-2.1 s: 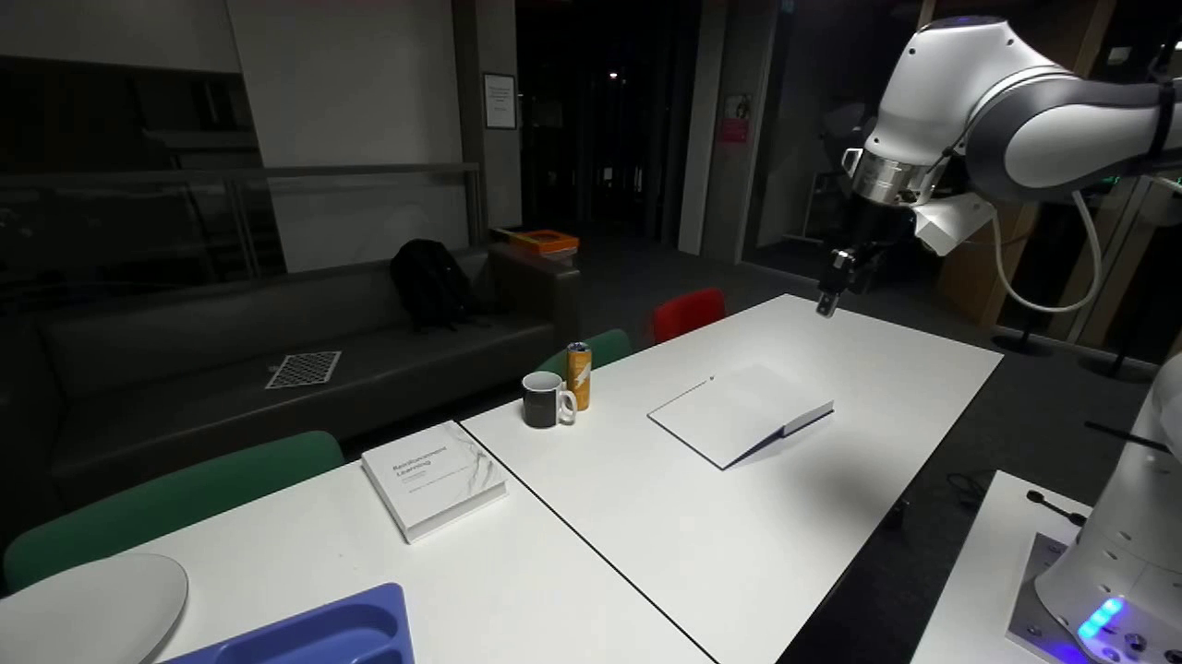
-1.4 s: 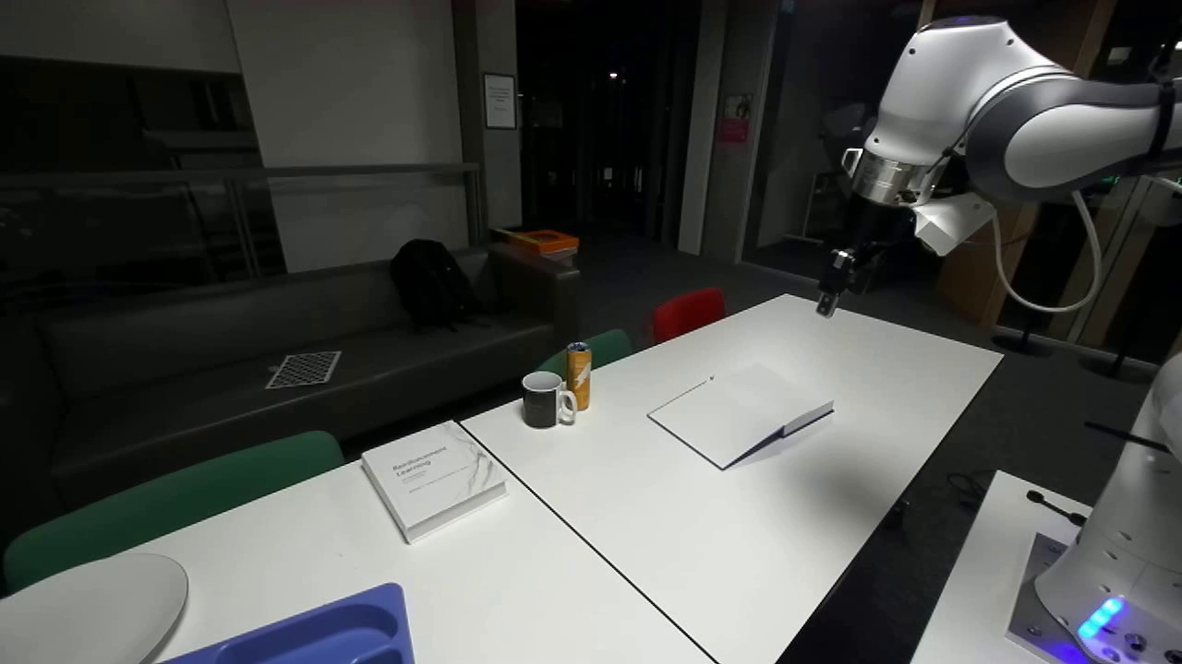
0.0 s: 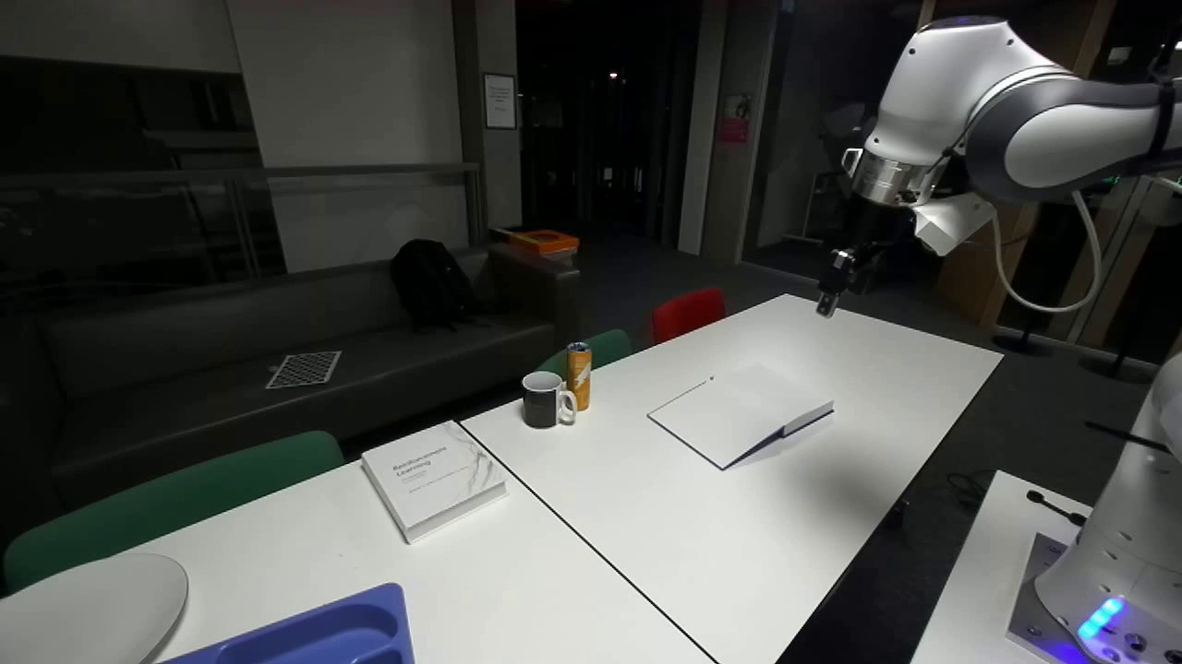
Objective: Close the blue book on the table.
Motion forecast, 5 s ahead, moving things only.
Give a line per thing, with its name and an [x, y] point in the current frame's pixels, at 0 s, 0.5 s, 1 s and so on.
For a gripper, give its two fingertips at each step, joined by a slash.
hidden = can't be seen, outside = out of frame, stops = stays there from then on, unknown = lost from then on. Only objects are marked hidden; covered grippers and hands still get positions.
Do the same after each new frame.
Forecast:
gripper: [850, 291]/[821, 312] [850, 291]/[821, 312] [840, 301]/[822, 327] [838, 305]/[821, 331] [829, 312]/[825, 342] [797, 342]/[803, 372] [797, 391]/[806, 418] [797, 392]/[806, 420] [791, 403]/[812, 432] [764, 411]/[792, 440] [766, 420]/[795, 447]

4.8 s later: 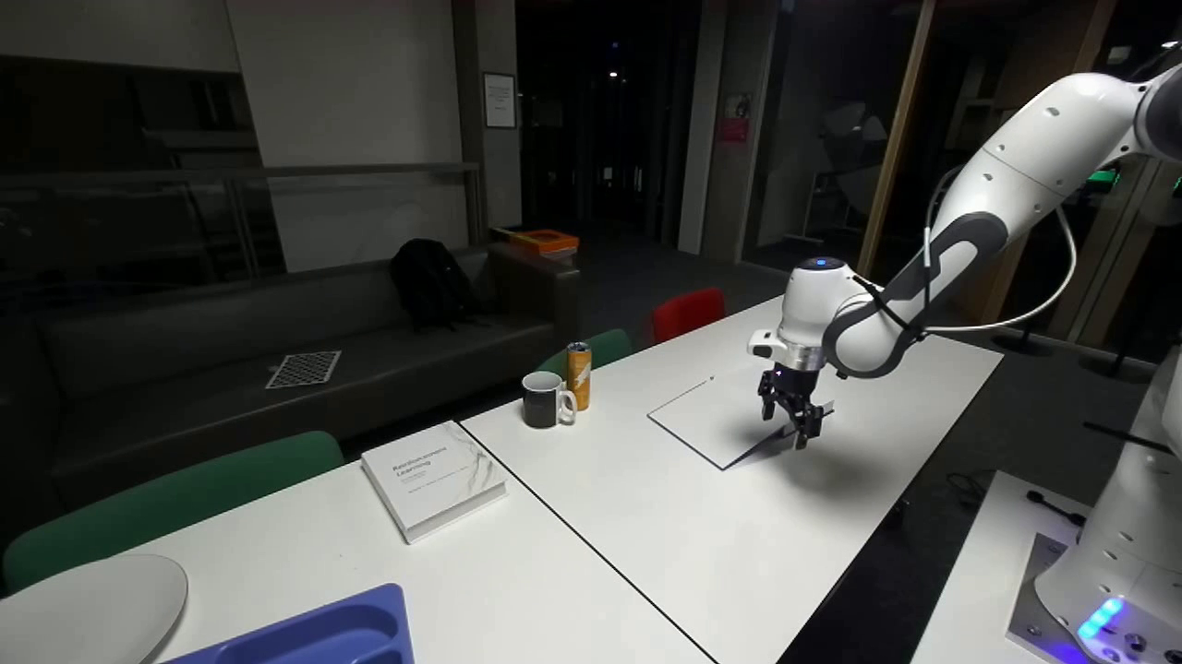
gripper: [766, 419]/[794, 447] [759, 419]/[788, 448] [747, 425]/[779, 454] [737, 397]/[762, 429] [732, 403]/[756, 435] [733, 415]/[758, 448] stops

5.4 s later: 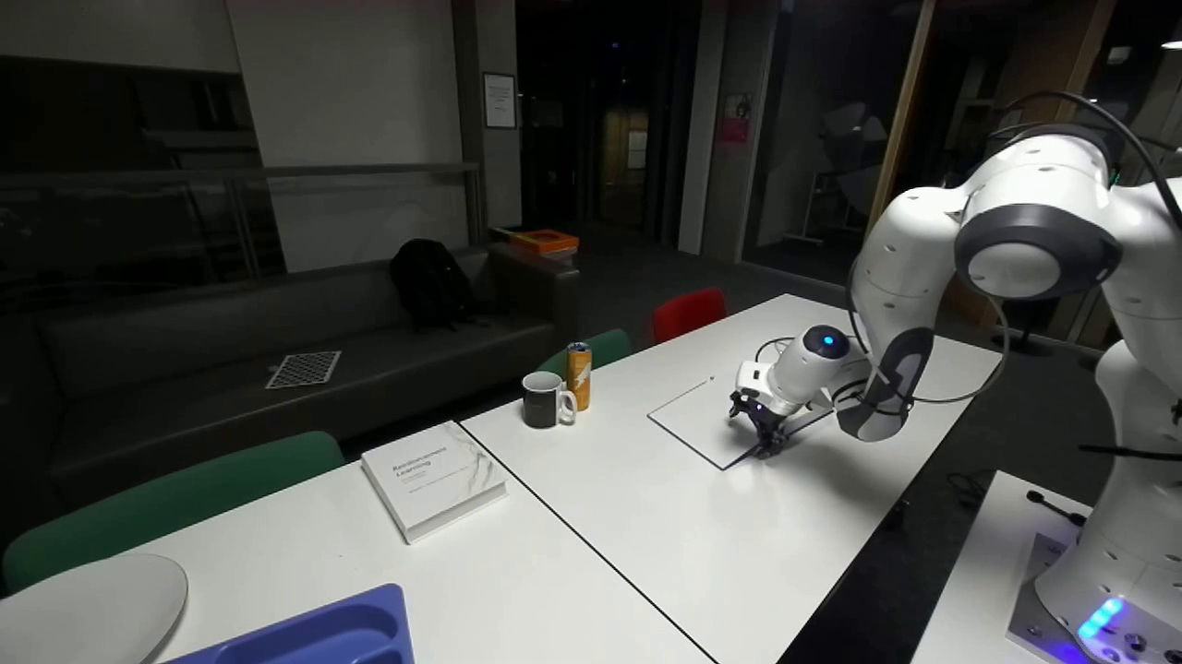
blue hardcover book: [741, 413] [739, 409] [737, 400] [741, 391] [746, 388] [750, 386] [755, 384] [761, 381] [765, 379] stops
gripper: [731, 418]/[753, 451] [723, 412]/[744, 447] [715, 399]/[734, 435] [711, 383]/[727, 419] [715, 360]/[724, 397] [726, 348]/[728, 387] [743, 346]/[738, 385] [760, 343]/[751, 380] [772, 340]/[759, 376] [788, 339]/[772, 373] [805, 326]/[786, 358]

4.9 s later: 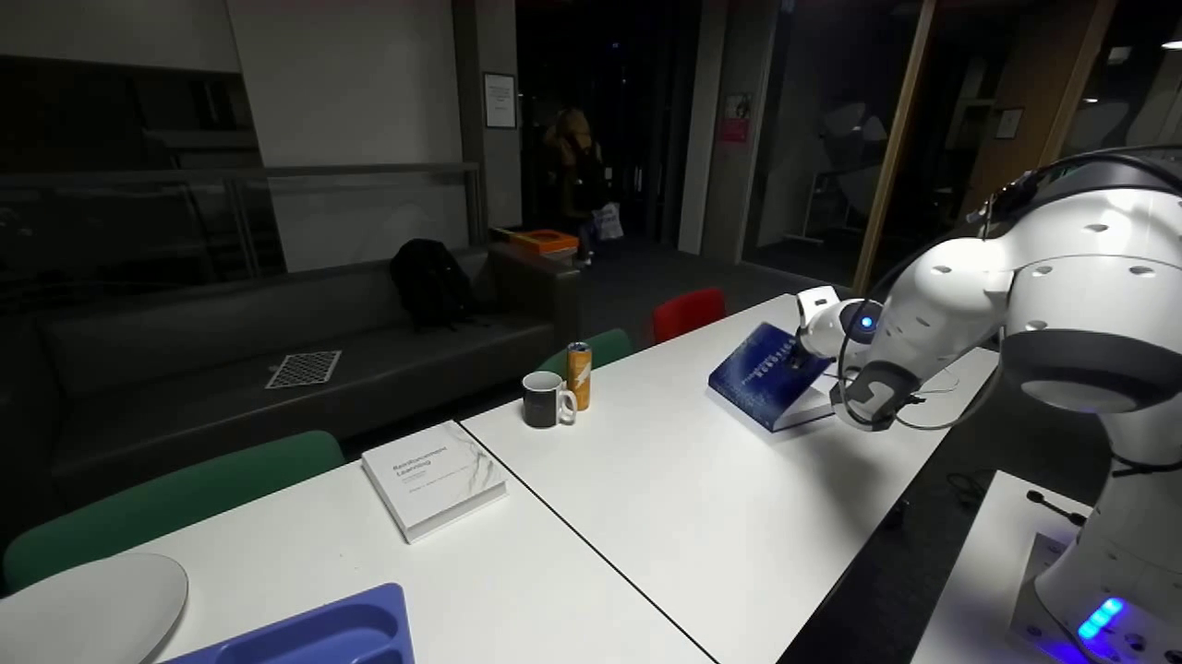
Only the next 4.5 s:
gripper: [804, 327]/[785, 360] [797, 329]/[776, 360] [793, 337]/[774, 364] [806, 353]/[788, 376] [792, 364]/[776, 385] [774, 367]/[758, 385] [760, 378]/[745, 392] [750, 390]/[734, 407] [735, 395]/[719, 415] [733, 394]/[714, 411]

